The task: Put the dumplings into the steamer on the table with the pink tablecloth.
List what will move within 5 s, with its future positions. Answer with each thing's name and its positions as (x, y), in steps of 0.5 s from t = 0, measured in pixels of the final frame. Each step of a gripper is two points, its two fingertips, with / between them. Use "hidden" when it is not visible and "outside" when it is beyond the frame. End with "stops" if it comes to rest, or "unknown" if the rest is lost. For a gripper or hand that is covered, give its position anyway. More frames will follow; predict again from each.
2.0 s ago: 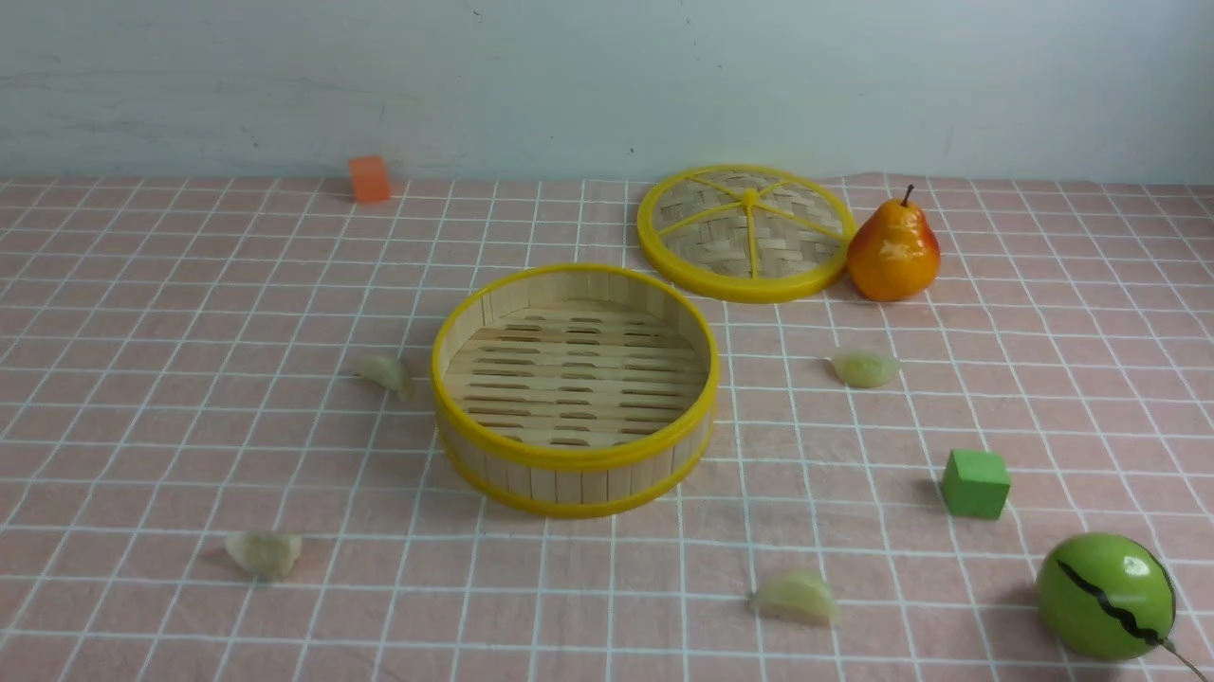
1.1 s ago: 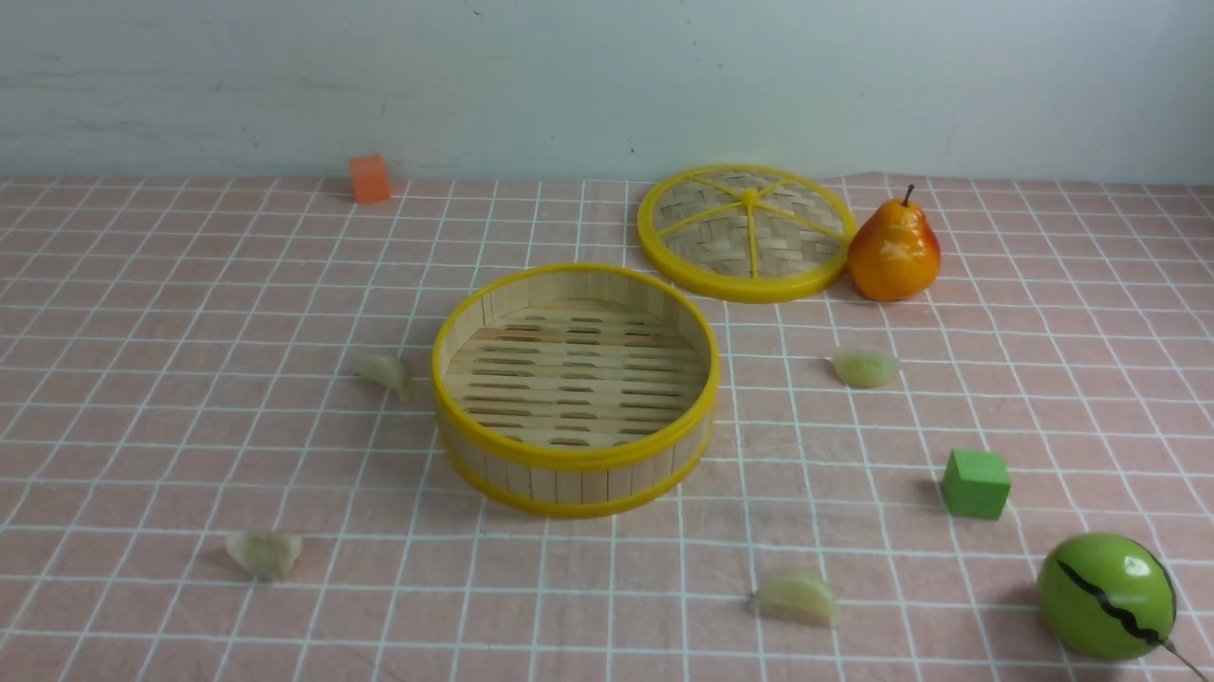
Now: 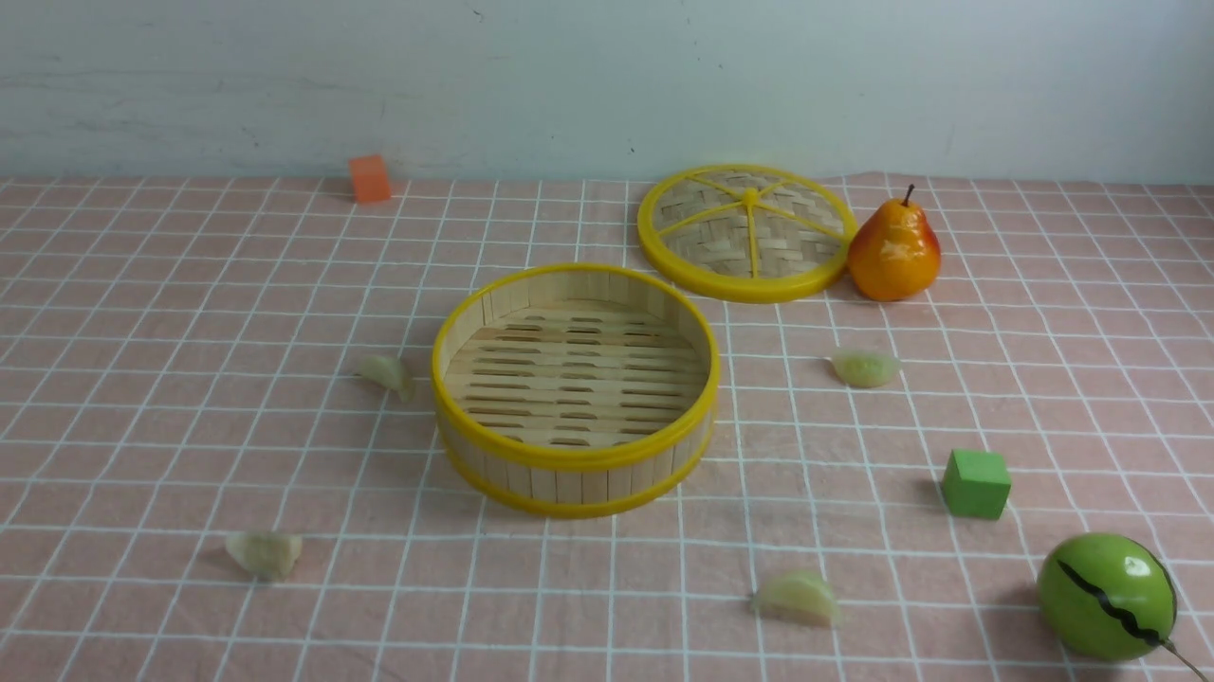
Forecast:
white dumpling: (385, 373) (385, 373) (385, 373) (385, 373) (385, 373) (383, 379) (497, 301) (520, 350) stops
robot's left gripper: outside outside (89, 265)/(89, 265) (317, 307)/(349, 299) (342, 366)/(412, 344) (372, 374)/(395, 370) (480, 294)/(501, 292) (443, 319)/(507, 314) (225, 496)/(295, 476) (239, 573)/(292, 553) (342, 421)/(383, 413)
robot's right gripper: outside outside outside (1056, 553)/(1059, 551) (1023, 525)/(1026, 523) (1018, 527)/(1023, 524) (1013, 518)/(1019, 515) (1012, 520)/(1020, 516) (1008, 525)/(1016, 522) (998, 531)/(1007, 527) (996, 527)/(1006, 523)

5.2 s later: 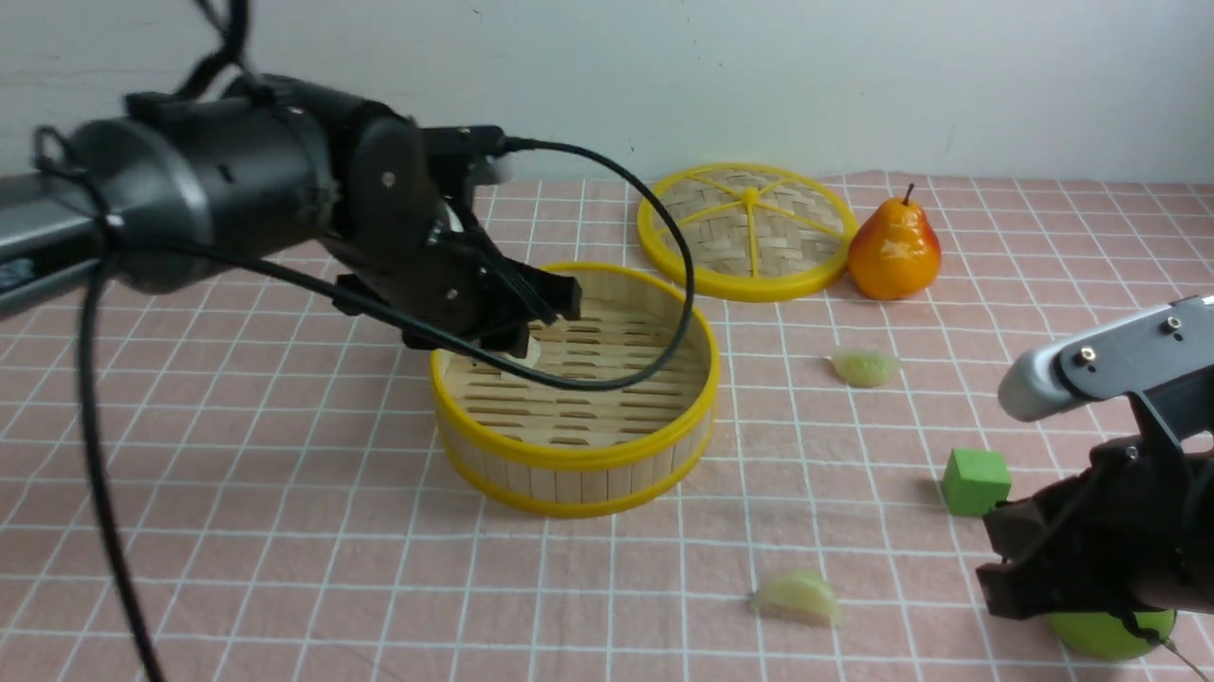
pale green dumpling: (865, 368) (865, 368) (865, 368) (865, 368) hidden hidden (618, 339) stops
robot's left gripper: (480, 346)/(517, 348) (490, 393)/(554, 405) (341, 148)/(387, 151) (118, 573)/(118, 573) (78, 590)/(78, 590) (93, 580)/(93, 580) (99, 569)/(99, 569) (102, 585)/(102, 585) (125, 583)/(128, 584) (128, 576)/(134, 576) (128, 572)/(135, 574)
robot's right gripper: (990, 529)/(1001, 525) (984, 531)/(1000, 525) (932, 382)/(1005, 373) (836, 344)/(893, 321) (866, 379)/(868, 378) (822, 268)/(823, 268) (641, 327)/(643, 325) (670, 363)/(712, 333) (785, 599)/(827, 566) (794, 608)/(816, 584) (641, 354)/(664, 332)

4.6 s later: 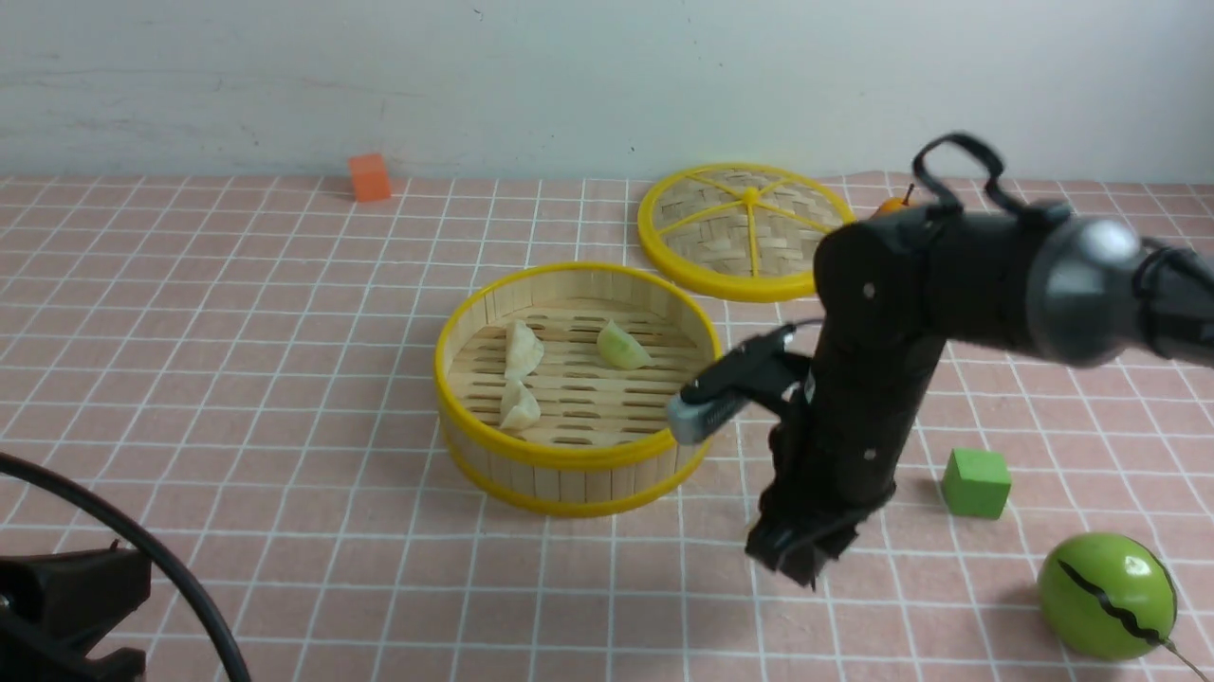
robot's left gripper: (128, 575)/(135, 576) (127, 572)/(135, 574) (124, 571)/(134, 573) (123, 571)/(135, 573) (122, 571)/(137, 573) (120, 571)/(138, 575) (116, 570)/(138, 574) (116, 569)/(138, 574) (116, 570)/(138, 574) outside/(4, 670) outside
robot's right gripper: (791, 576)/(813, 552) (624, 387)/(646, 367) (649, 316)/(706, 270) (1109, 108)/(1109, 108) (1017, 574)/(1018, 573) outside outside outside stops

